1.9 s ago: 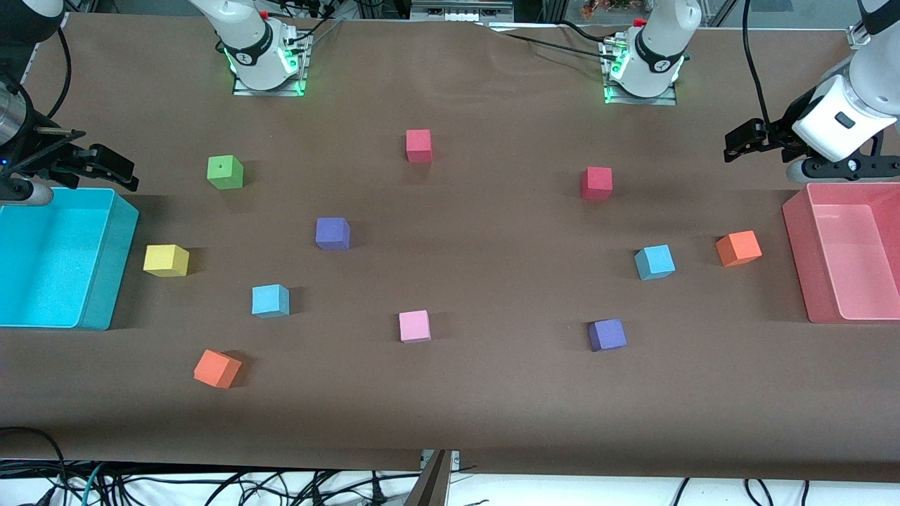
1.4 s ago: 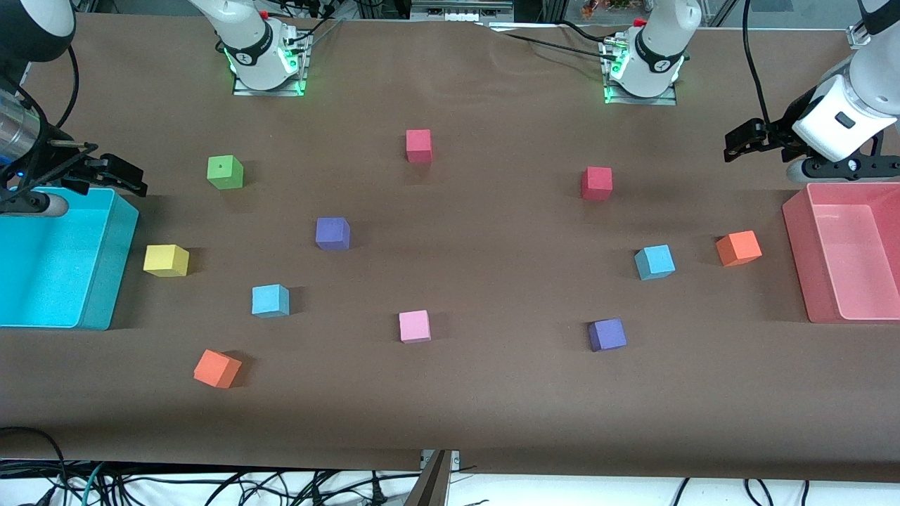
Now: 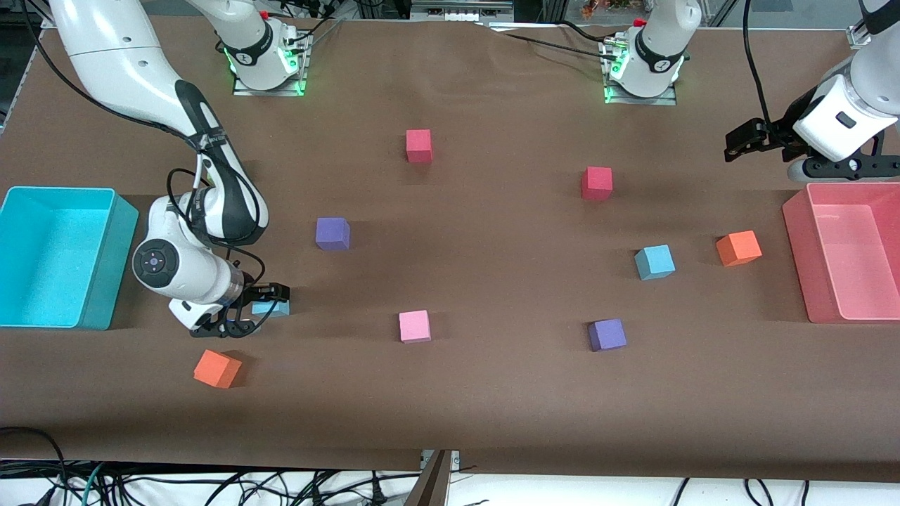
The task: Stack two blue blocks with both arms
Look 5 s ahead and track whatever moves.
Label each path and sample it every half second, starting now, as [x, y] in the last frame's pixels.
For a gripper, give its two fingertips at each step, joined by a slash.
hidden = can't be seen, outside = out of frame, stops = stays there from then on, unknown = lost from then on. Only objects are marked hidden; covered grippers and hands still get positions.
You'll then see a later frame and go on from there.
light blue block: [270, 299] [271, 299] [301, 291] [354, 276] hidden hidden [413, 250] stops
light blue block: [654, 261] [654, 261] [654, 261] [654, 261] [654, 261] [654, 261] [654, 261] [654, 261] [650, 260] [645, 258] [581, 246]
robot's left gripper: [727, 157]/[781, 156] [727, 157]/[780, 156] [727, 157]/[781, 156] [727, 157]/[781, 156] [727, 157]/[780, 156] [719, 172]/[771, 172] [682, 227]/[726, 226] [653, 252]/[691, 251] [638, 263]/[674, 262] [644, 264]/[667, 264] [580, 244]/[606, 244]
robot's right gripper: [244, 301]/[282, 299] [256, 308]/[286, 306] [263, 311]/[286, 309] [331, 277]/[357, 277] [401, 245]/[425, 245] [400, 256]/[433, 256] [377, 240]/[419, 241] [354, 209]/[397, 199] [345, 226]/[378, 202] [357, 248]/[380, 217] [364, 255]/[382, 222]

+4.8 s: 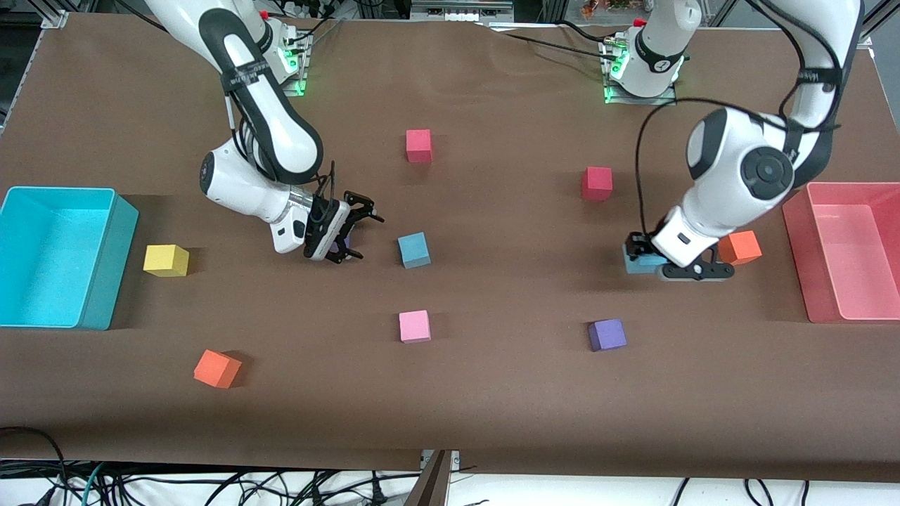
light blue block: [643, 257] [543, 239] hidden hidden hidden hidden hidden hidden [412, 238] stops
robot's left gripper: [631, 257]/[656, 257] [503, 230]/[529, 229] [432, 235]/[458, 234] [408, 244]/[432, 241] [401, 244]/[424, 240] [400, 242]/[421, 238] [396, 243]/[427, 237] [401, 246]/[440, 237] [526, 247]/[571, 233] [692, 201]/[743, 190] [740, 177]/[793, 167]
robot's right gripper: [362, 255]/[381, 221] [372, 255]/[388, 222] [379, 253]/[394, 220] [380, 253]/[395, 221] [380, 253]/[396, 221] [380, 253]/[396, 221] [380, 253]/[396, 221] [381, 254]/[396, 221] [379, 255]/[395, 222] [376, 239]/[390, 204] [321, 223]/[334, 186]

